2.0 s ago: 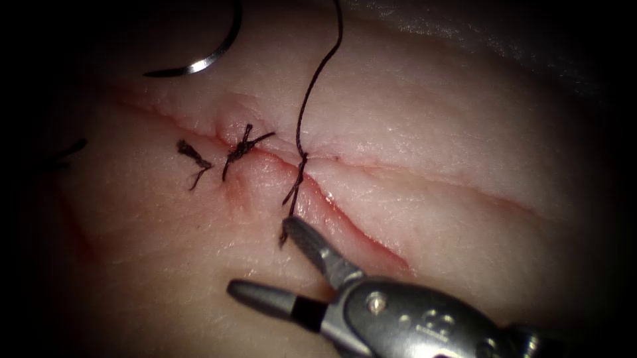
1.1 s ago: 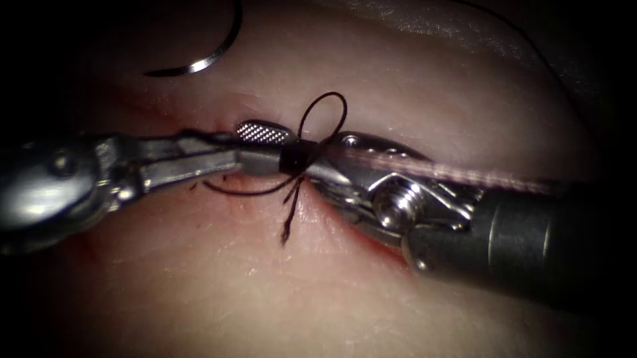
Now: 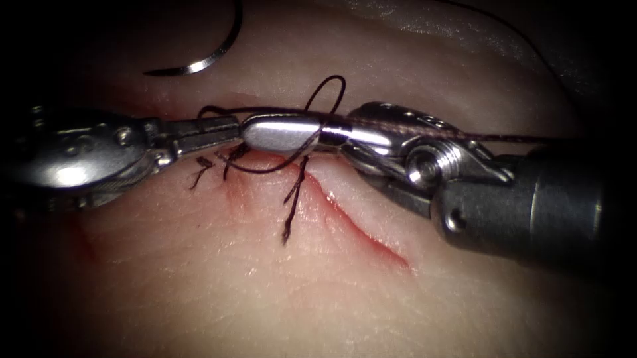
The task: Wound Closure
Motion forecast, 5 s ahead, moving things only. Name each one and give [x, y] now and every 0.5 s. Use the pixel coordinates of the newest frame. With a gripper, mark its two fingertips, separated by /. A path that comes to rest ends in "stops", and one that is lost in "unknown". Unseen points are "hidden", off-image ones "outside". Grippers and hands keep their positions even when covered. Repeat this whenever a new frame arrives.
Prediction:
black suture thread: [331, 121] [327, 104] [323, 88] [323, 82] [330, 101] [341, 138] [351, 175] [298, 259] [244, 264] [246, 257] [246, 243]
frayed black thread tail: [288, 228] [288, 228] [288, 228] [288, 228] hidden hidden hidden hidden hidden hidden [325, 121]
left gripper: [238, 121]/[241, 134] [252, 109]/[256, 123] [262, 99]/[267, 113] [258, 94]/[263, 108] [249, 119]/[254, 133] [238, 163]/[242, 178] [227, 207]/[230, 223] [230, 271]/[233, 288] outside outside outside
right gripper: [242, 126]/[242, 133] [231, 158]/[234, 166] [226, 188]/[236, 204] [239, 215]/[280, 258] [249, 218]/[292, 262] [256, 205]/[283, 233] [264, 192]/[274, 204] [281, 168]/[288, 178] [293, 145]/[299, 156] [288, 132]/[295, 142] [284, 100]/[300, 145]

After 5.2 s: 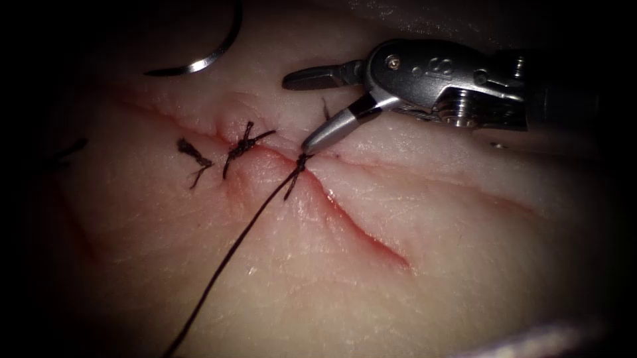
black suture thread: [244, 237] [244, 159] [256, 113] [254, 94] [273, 99] [274, 114] [328, 80] [353, 117] [378, 154] [390, 166] [396, 168]
frayed black thread tail: [325, 121] [329, 127] [330, 123] [330, 121] [330, 121] [330, 121] [330, 121] hidden hidden [343, 136] [345, 137]
left gripper: outside [306, 60]/[311, 85] [297, 17]/[300, 26] [299, 0]/[301, 1] [329, 17]/[332, 29] [286, 52]/[288, 67] [274, 112]/[278, 128] [285, 150]/[288, 165] [295, 188]/[299, 202] [305, 197]/[308, 211] [315, 199]/[317, 213]
right gripper: [283, 83]/[304, 150] [310, 46]/[302, 114] [233, 105]/[229, 131] [181, 117]/[178, 128] [155, 143]/[152, 157] [198, 122]/[196, 134] [269, 59]/[264, 70] [300, 80]/[273, 99] [331, 102]/[282, 129] [338, 133]/[291, 148] [342, 147]/[301, 151]

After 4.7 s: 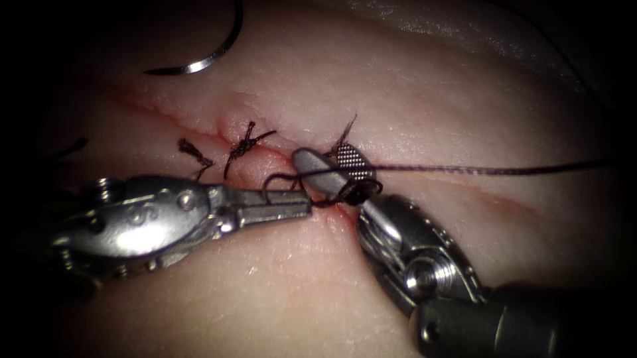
black suture thread: [393, 168] [396, 169] [387, 149] [340, 98] [289, 86] [306, 89] [313, 90] [309, 94] [307, 94] [301, 97] [302, 98]
frayed black thread tail: [343, 136] [340, 139] [323, 140] [308, 133] [300, 130] hidden hidden hidden hidden hidden hidden
left gripper: [309, 197]/[312, 211] [317, 199]/[319, 213] [309, 182]/[312, 196] [277, 117]/[279, 130] [262, 59]/[264, 73] outside outside outside outside outside outside
right gripper: [338, 144]/[295, 153] [337, 141]/[302, 145] [315, 129]/[299, 132] [288, 127]/[281, 132] [281, 137]/[273, 143] [287, 165]/[279, 172] [284, 160]/[276, 166] [271, 181]/[263, 187] [271, 180]/[262, 187] [263, 184]/[254, 191] [260, 188]/[249, 196]

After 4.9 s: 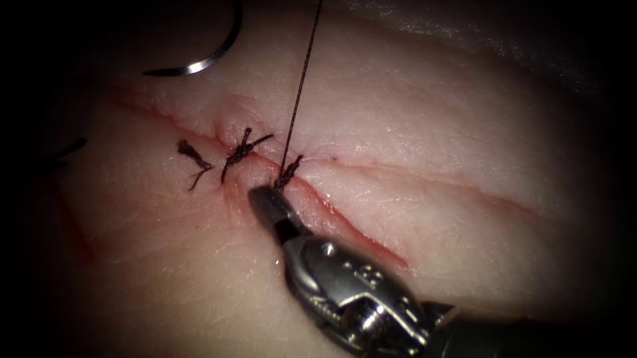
black suture thread: [300, 97] [317, 99] [317, 99] [315, 97] [315, 94] [321, 90] [328, 87] [374, 81] [498, 101] [572, 132] [535, 109]
frayed black thread tail: hidden [340, 136] [339, 134] [338, 122] [338, 112] [338, 114] [339, 117] [339, 124] [339, 131] stops
right gripper: [260, 187]/[250, 193] [265, 197]/[242, 214] [309, 176]/[239, 227] [295, 124]/[231, 171] [282, 82]/[226, 124] [273, 80]/[235, 109] [264, 77]/[244, 94] [290, 87]/[260, 113] [312, 171]/[251, 230] [280, 267]/[222, 335] [297, 252]/[241, 321]

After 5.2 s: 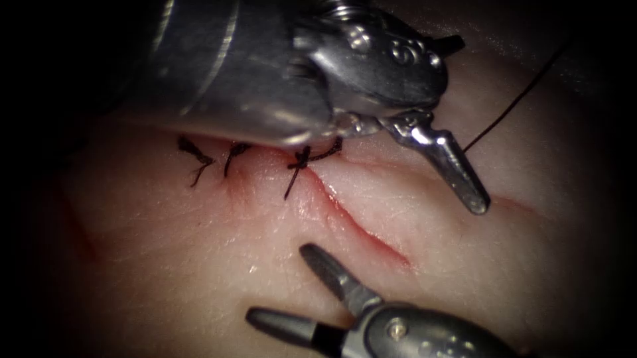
black suture thread: [520, 99] [518, 102] [518, 102] [519, 103] [520, 104] [522, 105] [525, 108] [528, 111] [532, 114] [534, 120] [536, 128]
frayed black thread tail: [340, 130] [340, 130] [341, 129] [336, 126] [326, 122] [318, 119] [318, 124] hidden hidden hidden hidden
left gripper: [462, 41]/[482, 210] [367, 89]/[389, 193] [337, 110]/[362, 171] [340, 108]/[360, 151] [345, 103]/[356, 128] [349, 101]/[352, 111] [349, 106]/[352, 117] [350, 107]/[353, 119] [353, 106]/[356, 118] [322, 104]/[324, 115] [267, 102]/[269, 113]
right gripper: [304, 247]/[248, 315] [332, 246]/[279, 316] [341, 247]/[290, 317] [337, 229]/[287, 292] [338, 196]/[288, 247] [336, 158]/[287, 199] [312, 121]/[261, 148] [290, 108]/[242, 126] [270, 101]/[247, 113] [295, 107]/[277, 124] [351, 121]/[318, 152]

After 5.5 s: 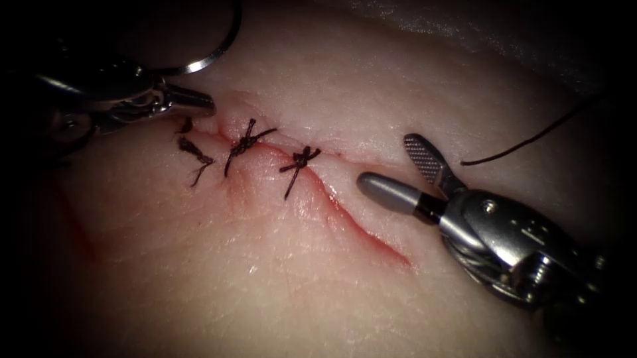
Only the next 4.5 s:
black suture thread: [538, 136] [529, 202] [526, 223] [525, 233] [528, 217] [536, 146] [511, 119] [502, 120] [493, 126] [463, 148]
curved metal needle: [207, 52] [206, 54] [205, 55] [204, 56] [207, 54] [207, 54] [207, 54] [207, 54] [201, 51] [182, 38]
frayed black thread tail: [186, 124] [182, 142] [168, 145] [152, 145] [161, 134] stops
small black suture knot: [193, 154] [193, 154] [177, 159] [157, 164] [167, 160] stops
left gripper: [212, 100]/[213, 111] [189, 92]/[206, 137] [150, 102]/[166, 157] [107, 116]/[117, 176] [134, 55]/[151, 110] [215, 33]/[228, 67] [192, 21]/[216, 88] [172, 28]/[194, 103] [177, 33]/[198, 91] [181, 42]/[192, 64]
right gripper: [408, 135]/[359, 181] [397, 146]/[349, 193] [385, 160]/[336, 209] [372, 174]/[323, 227] [380, 168]/[334, 225] [422, 121]/[387, 192] [414, 90]/[391, 175] [406, 90]/[379, 180] [399, 99]/[371, 190] [412, 99]/[383, 192]

